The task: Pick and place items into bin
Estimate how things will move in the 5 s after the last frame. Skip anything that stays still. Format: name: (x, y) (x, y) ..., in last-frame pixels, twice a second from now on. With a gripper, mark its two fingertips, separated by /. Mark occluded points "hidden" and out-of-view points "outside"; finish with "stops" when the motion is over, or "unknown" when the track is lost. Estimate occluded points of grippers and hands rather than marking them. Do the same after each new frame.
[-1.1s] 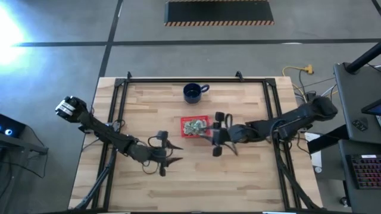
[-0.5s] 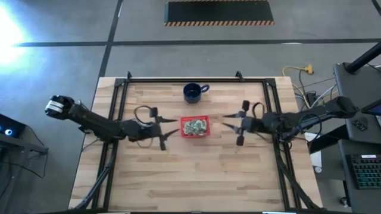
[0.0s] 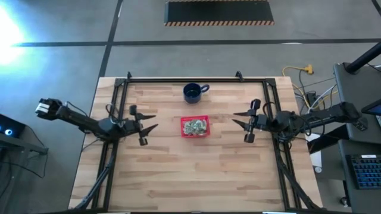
robot's left gripper: (157, 117)/(159, 124) (157, 113)/(158, 120) (158, 118)/(159, 125) (155, 119)/(156, 126) (152, 122)/(152, 129) (152, 125)/(152, 132) (153, 126)/(153, 133) stops
robot's right gripper: (232, 119)/(233, 114) (232, 120)/(232, 117) (235, 122)/(235, 118) (240, 121)/(241, 118) (242, 121)/(243, 118) (240, 125)/(240, 121) stops

